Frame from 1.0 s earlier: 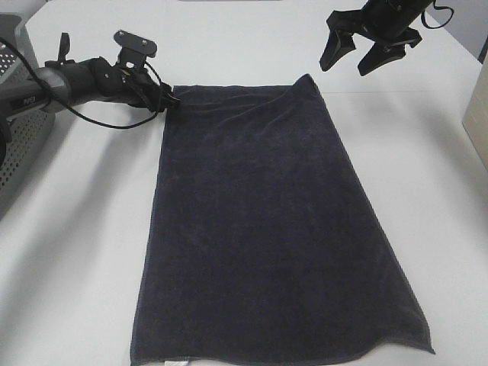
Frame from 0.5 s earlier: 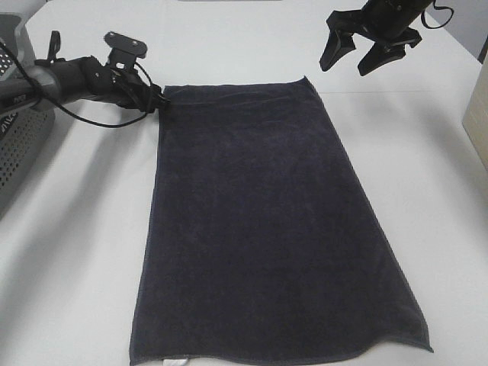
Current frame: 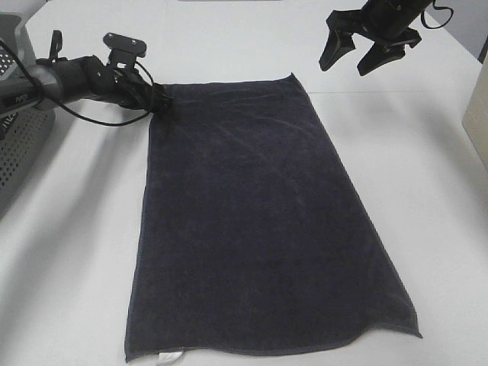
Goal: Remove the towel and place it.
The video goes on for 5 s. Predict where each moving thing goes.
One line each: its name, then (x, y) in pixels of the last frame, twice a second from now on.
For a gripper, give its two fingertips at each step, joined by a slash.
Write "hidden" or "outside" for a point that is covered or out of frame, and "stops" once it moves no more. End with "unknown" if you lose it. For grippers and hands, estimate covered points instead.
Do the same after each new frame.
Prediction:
left gripper: (172, 100)/(167, 111) (160, 54)/(149, 63) (129, 11)/(124, 18) outside outside outside outside outside outside outside outside
right gripper: (323, 69)/(361, 75) (326, 50)/(366, 55) outside outside outside outside outside outside outside outside outside

